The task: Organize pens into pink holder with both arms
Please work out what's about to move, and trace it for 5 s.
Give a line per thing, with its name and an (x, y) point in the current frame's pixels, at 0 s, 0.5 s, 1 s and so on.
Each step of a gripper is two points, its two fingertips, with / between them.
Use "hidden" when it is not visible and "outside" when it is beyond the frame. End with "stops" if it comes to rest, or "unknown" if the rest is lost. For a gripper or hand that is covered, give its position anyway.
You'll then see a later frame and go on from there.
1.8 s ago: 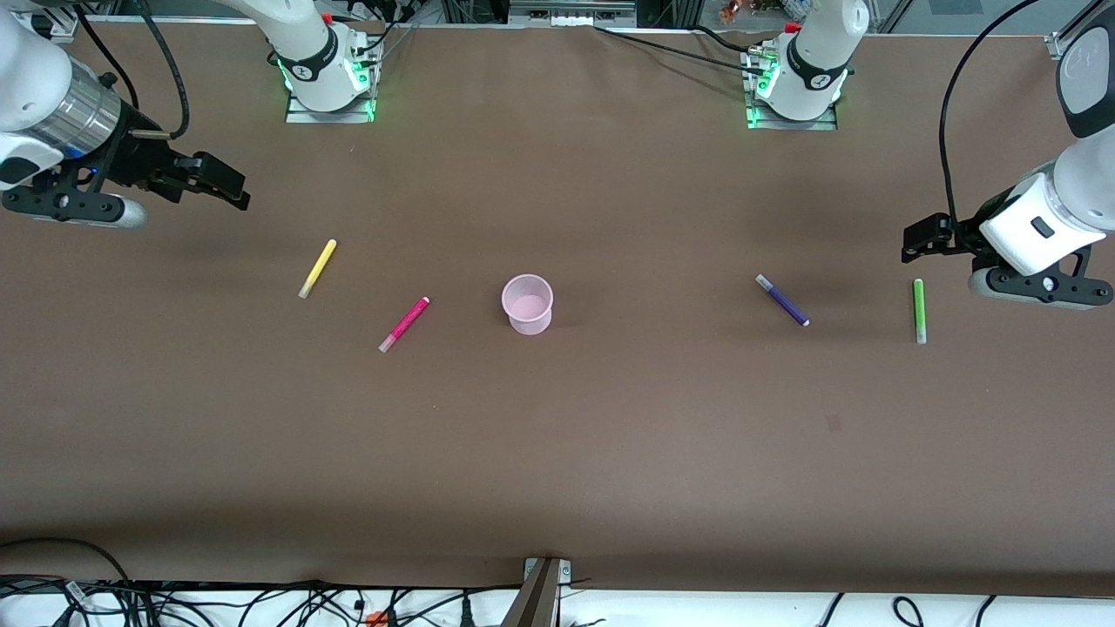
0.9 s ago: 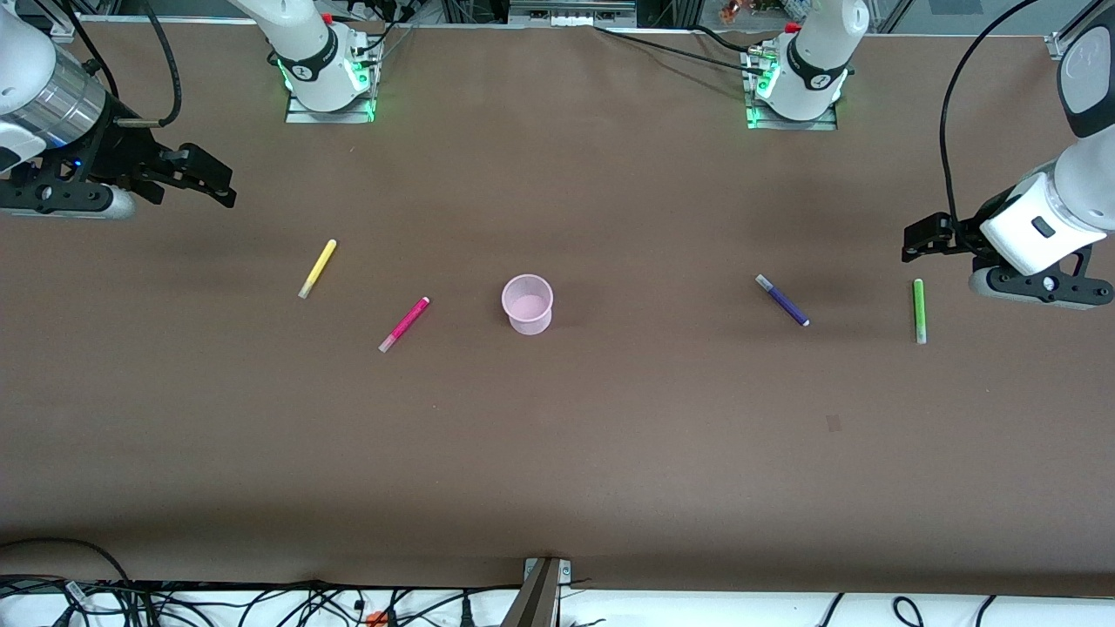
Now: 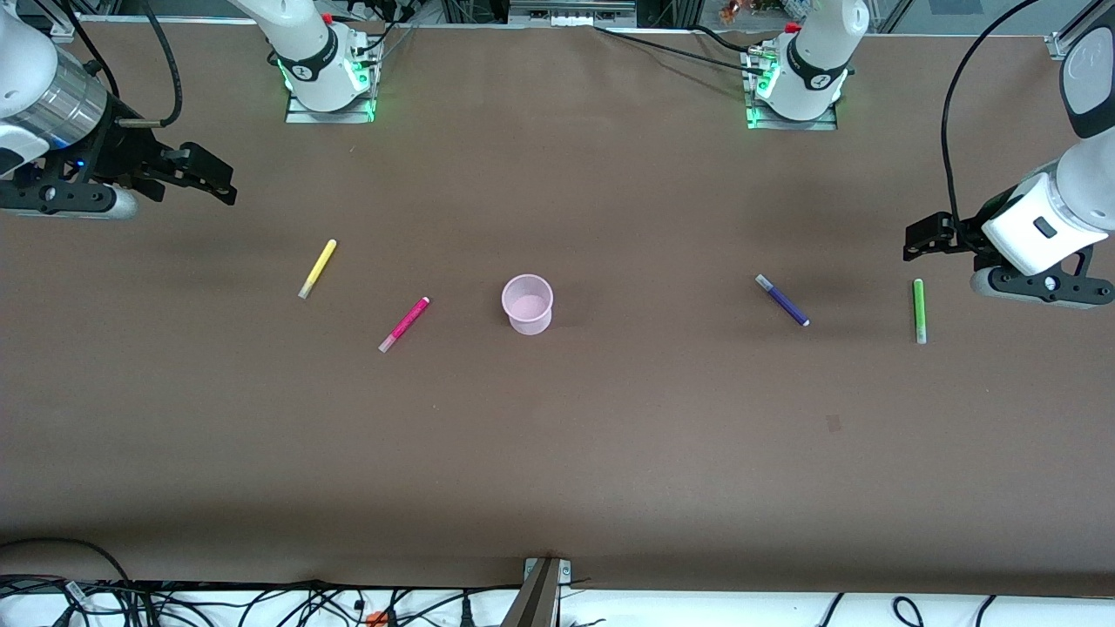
pink pen: (404, 324) (404, 324) (404, 324) (404, 324) (404, 324) (404, 324) (404, 324) (404, 324) (416, 320) (456, 306) (495, 292)
purple pen: (782, 300) (782, 300) (782, 300) (782, 300) (782, 300) (782, 300) (782, 300) (779, 304) (772, 311) (761, 314) (751, 318)
robot's left gripper: (907, 254)/(972, 263) (907, 256)/(971, 255) (872, 307)/(917, 275) (827, 337)/(845, 293) (794, 331)/(810, 291) (781, 325)/(794, 292) (782, 325)/(792, 301) (784, 323)/(788, 313) (785, 322)/(788, 315) (790, 329)/(793, 321) (770, 332)/(773, 323)
robot's right gripper: (166, 196)/(231, 199) (203, 207)/(263, 219) (303, 251)/(350, 276) (382, 287)/(415, 315) (403, 300)/(426, 328) (412, 300)/(429, 322) (420, 299)/(433, 315) (421, 299)/(433, 313) (425, 302)/(430, 308) (437, 290)/(442, 296) (507, 269)/(511, 277)

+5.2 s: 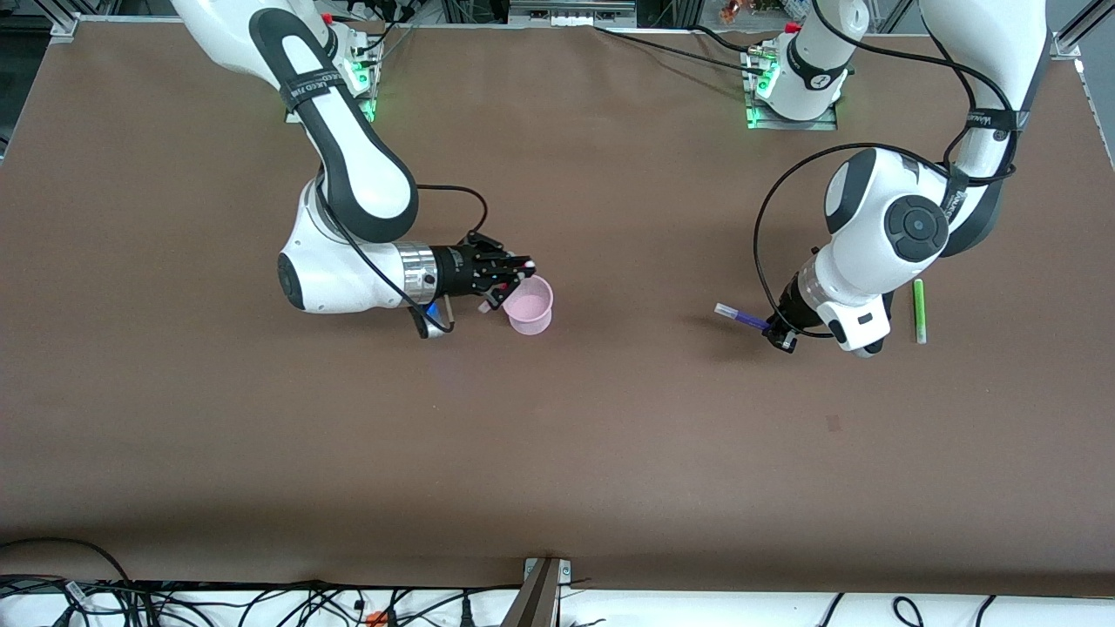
pink pen: (507, 287) (531, 284) (536, 290) (533, 298) stops
purple pen: (747, 319) (747, 326) (744, 327) (728, 325) (659, 312) (591, 297) (571, 303) (552, 298) (542, 301) (538, 305) (534, 308)
robot's left gripper: (765, 334)/(768, 325) (766, 342)/(769, 333) (763, 342)/(765, 333) (746, 339)/(748, 330) (674, 323)/(676, 314) (601, 306)/(605, 298) (579, 314)/(583, 307) (561, 309)/(566, 302) (550, 313)/(556, 307) stops
robot's right gripper: (527, 262)/(531, 270) (556, 256)/(559, 264) (557, 263)/(562, 273) (513, 279)/(535, 315) (382, 294)/(419, 321) (228, 242)/(285, 251) (156, 214)/(221, 214) (136, 215)/(204, 216) (108, 212)/(181, 214) (94, 213)/(170, 217) (98, 209)/(171, 220)

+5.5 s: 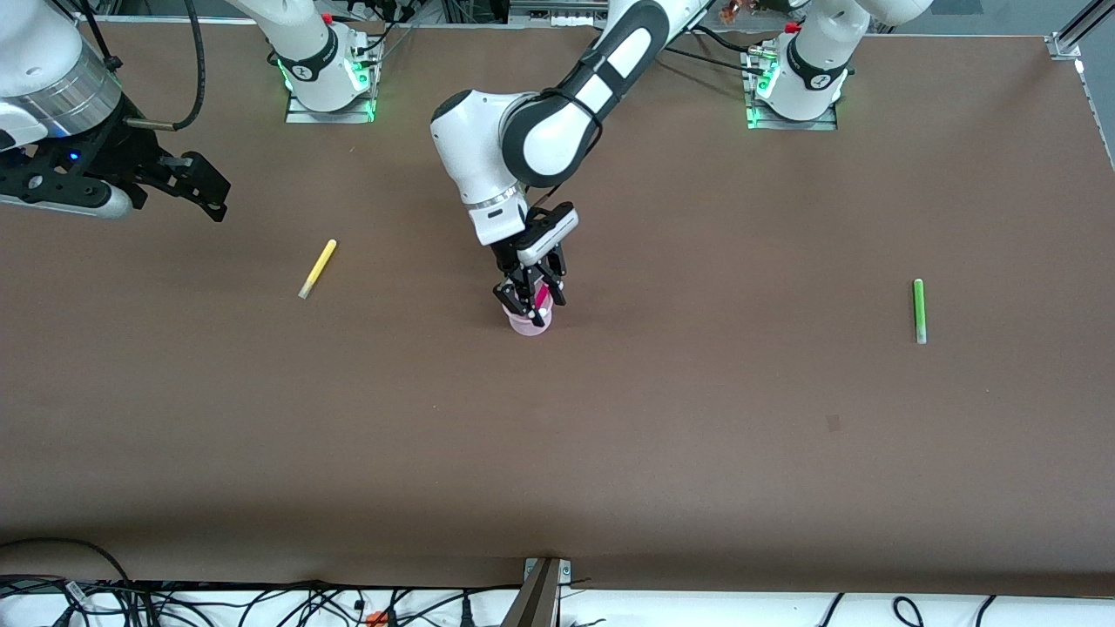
robot's left gripper: (539, 325)/(558, 306) (598, 350)/(634, 307) (685, 340)/(734, 302) (785, 321)/(847, 296) (884, 296)/(951, 286) (898, 292)/(964, 283) (918, 281)/(986, 273) (925, 269)/(992, 267) stops
robot's right gripper: (147, 204)/(219, 216) (162, 203)/(235, 213) (178, 204)/(251, 212) stops

